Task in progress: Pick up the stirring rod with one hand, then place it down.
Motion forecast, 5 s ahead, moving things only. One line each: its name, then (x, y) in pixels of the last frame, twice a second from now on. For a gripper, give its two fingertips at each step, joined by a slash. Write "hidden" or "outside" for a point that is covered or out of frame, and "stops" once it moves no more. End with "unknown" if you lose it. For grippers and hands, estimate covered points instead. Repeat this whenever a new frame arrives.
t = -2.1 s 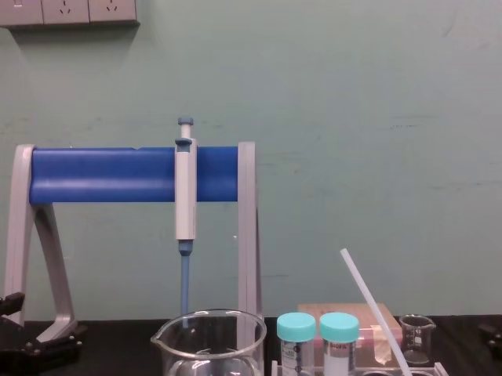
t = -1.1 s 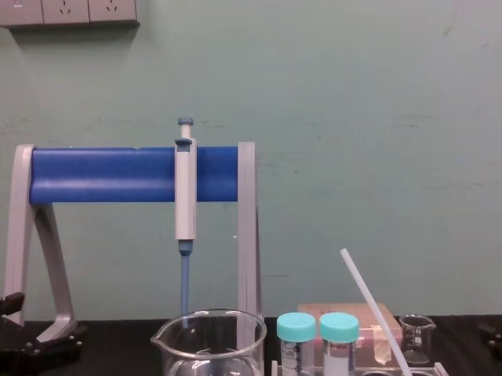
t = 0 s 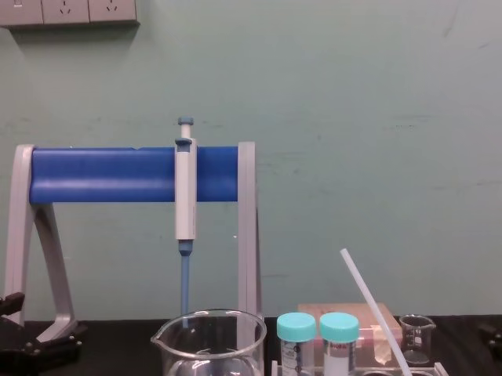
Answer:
white stirring rod: (391, 340) (391, 340) (391, 340) (391, 340) (391, 340) (391, 340) (391, 340) (391, 340) (393, 336) (399, 325) (406, 315)
right black gripper: (482, 332)/(500, 320) (490, 318)/(500, 308) (498, 304)/(500, 296) (435, 276)/(468, 259) (376, 277)/(416, 257) (347, 284)/(389, 264) (338, 287)/(382, 269) (339, 287)/(379, 271) (347, 279)/(377, 267) (359, 264)/(381, 255) (370, 248)/(385, 244)

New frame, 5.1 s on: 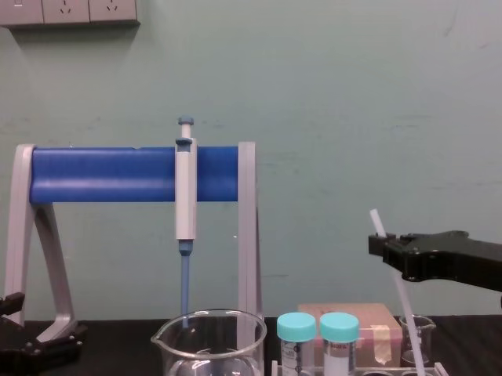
white stirring rod: (407, 313) (412, 260) (425, 213) (440, 192) (441, 194) (441, 196) (440, 197) (439, 198) (438, 199) (435, 204) (427, 224)
right black gripper: (373, 245)/(386, 242) (386, 187)/(400, 187) (405, 138)/(418, 139) (420, 117)/(434, 118) (420, 119)/(434, 120) (420, 120)/(434, 121) (418, 121)/(432, 121) (416, 122)/(431, 123) (415, 124)/(429, 125) (412, 129)/(426, 130) (403, 150)/(417, 151)

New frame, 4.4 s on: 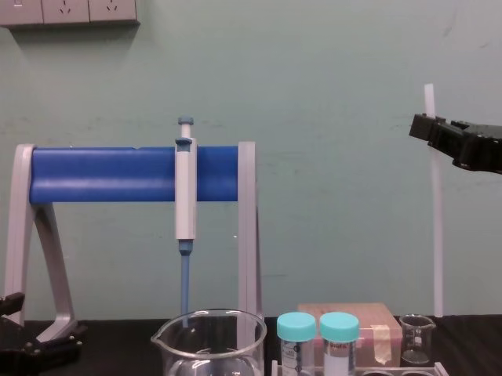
white stirring rod: (437, 201) (429, 220) (420, 240) (412, 259) (408, 280) (405, 301) (403, 318) (404, 326) (403, 328) (397, 332) (391, 340)
right black gripper: (413, 125)/(428, 126) (405, 146)/(419, 147) (396, 167)/(410, 167) (387, 187)/(402, 188) (383, 210)/(396, 210) (378, 232)/(391, 231) (375, 250)/(388, 249) (375, 258)/(389, 258) (374, 261)/(389, 259) (366, 261)/(390, 255) (354, 263)/(395, 252)

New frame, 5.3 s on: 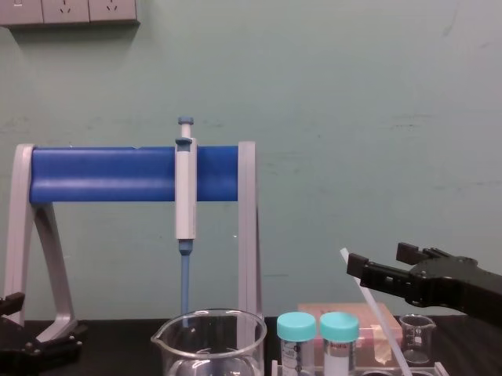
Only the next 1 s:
right black gripper: (351, 264)/(399, 251) (420, 249)/(481, 239) (434, 281)/(495, 268)

